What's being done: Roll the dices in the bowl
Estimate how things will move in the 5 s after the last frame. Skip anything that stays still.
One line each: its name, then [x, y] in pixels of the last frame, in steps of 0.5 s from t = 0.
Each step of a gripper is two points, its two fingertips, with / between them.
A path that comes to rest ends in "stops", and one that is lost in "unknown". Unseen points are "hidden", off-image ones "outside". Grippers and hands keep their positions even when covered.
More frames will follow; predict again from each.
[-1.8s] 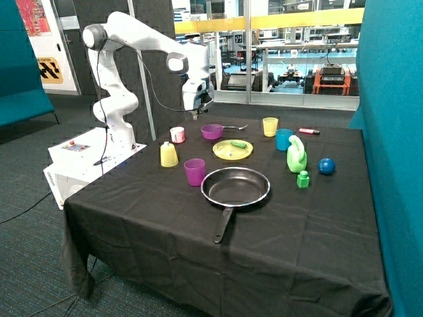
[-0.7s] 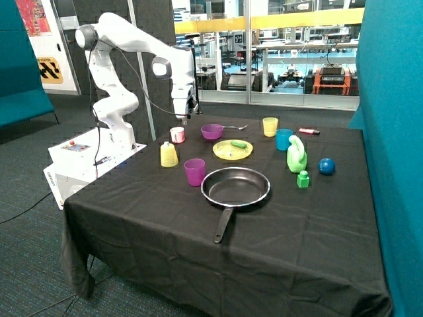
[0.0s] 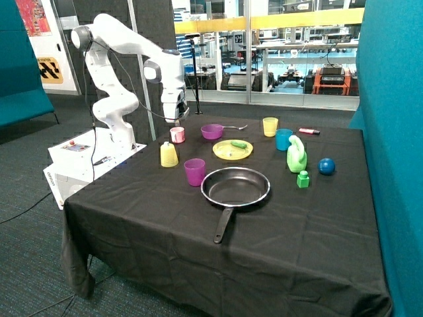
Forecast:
gripper: [179, 126]/[179, 126] [177, 127]/[177, 127] [174, 132]/[176, 129] [169, 137]/[173, 132] [165, 140]/[169, 136] [164, 142]/[168, 138] [164, 143]/[168, 139] [164, 144]/[168, 140] [165, 146]/[168, 142] stops

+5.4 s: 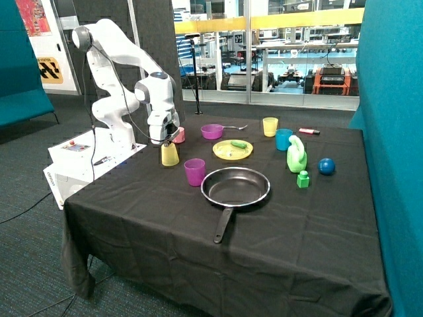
small white die: [167, 143] [168, 141] [172, 135] [186, 125] [197, 117] [203, 112] [208, 108] [211, 107] [215, 106] [216, 107] [215, 125]
gripper: [168, 146]/[169, 145] [170, 143]/[171, 142] [173, 138]/[174, 136] [188, 127]/[188, 125] [199, 118]/[198, 117] [204, 113]/[204, 112] [211, 109]/[210, 109] [216, 107]/[215, 106] stops

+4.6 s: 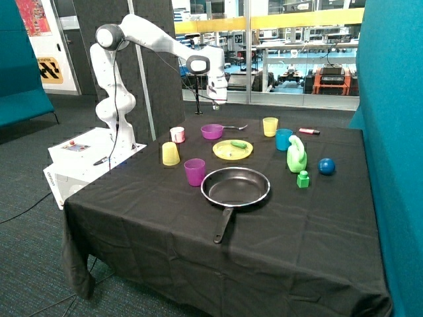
small white die: [216, 108] [214, 129] hidden hidden hidden hidden hidden hidden hidden hidden hidden
gripper: [218, 109]/[217, 108] [218, 110]/[217, 109] [218, 111]/[215, 108] [219, 111]/[215, 108] [222, 117]/[219, 113] [222, 124]/[222, 122] [223, 132]/[225, 129] [225, 139]/[228, 135] [225, 145]/[227, 141] [225, 149]/[228, 145] [227, 152]/[229, 148]

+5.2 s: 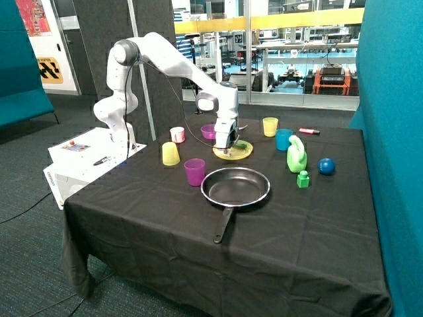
small white die: [229, 155] [229, 155] [229, 155] [229, 155] [229, 155] [229, 154] [228, 154] [227, 150] [225, 138] [219, 124] [213, 115]
gripper: [227, 153]/[230, 149] [228, 154]/[231, 150] [228, 155]/[231, 151] [229, 156]/[232, 153] [231, 157]/[233, 153] [230, 157]/[232, 154] [229, 156]/[230, 155] [229, 153]/[229, 152] [227, 140]/[227, 138] [220, 125]/[220, 124] [214, 117]/[213, 116]

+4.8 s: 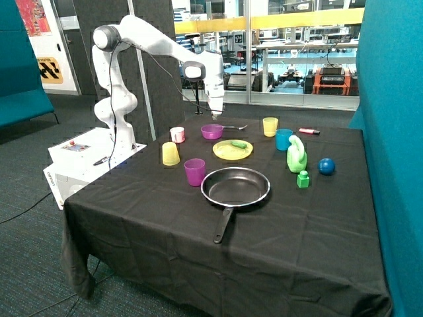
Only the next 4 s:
small white die: [215, 118] [210, 112] [210, 110] [213, 110] [215, 116] hidden hidden hidden hidden

